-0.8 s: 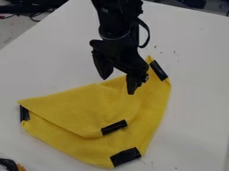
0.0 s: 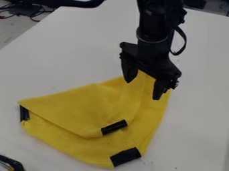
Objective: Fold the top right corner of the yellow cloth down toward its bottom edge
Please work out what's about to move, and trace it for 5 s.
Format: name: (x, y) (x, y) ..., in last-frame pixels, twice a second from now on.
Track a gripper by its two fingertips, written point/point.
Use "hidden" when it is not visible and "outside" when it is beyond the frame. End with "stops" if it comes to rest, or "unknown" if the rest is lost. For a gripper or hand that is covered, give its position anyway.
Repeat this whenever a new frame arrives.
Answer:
yellow cloth with black tape: (104, 114) (104, 114) (104, 114) (104, 114) (104, 114) (104, 113) (104, 109) (101, 111) (96, 116) (91, 121) (90, 121)
black robot gripper: (128, 82)/(156, 99) (136, 68)/(159, 83) (144, 54)/(162, 67) (145, 51)/(160, 62) (145, 62)/(155, 69) (146, 69)/(151, 73) (143, 62)/(148, 65) (133, 65)/(138, 69) (112, 94)/(117, 98) (88, 124)/(98, 130) (77, 124)/(97, 135)

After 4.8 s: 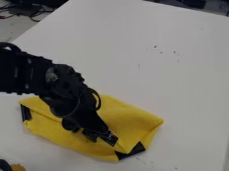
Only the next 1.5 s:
black robot gripper: (75, 132)/(94, 142) (81, 112)/(102, 125) (86, 93)/(110, 107) (91, 77)/(117, 94)

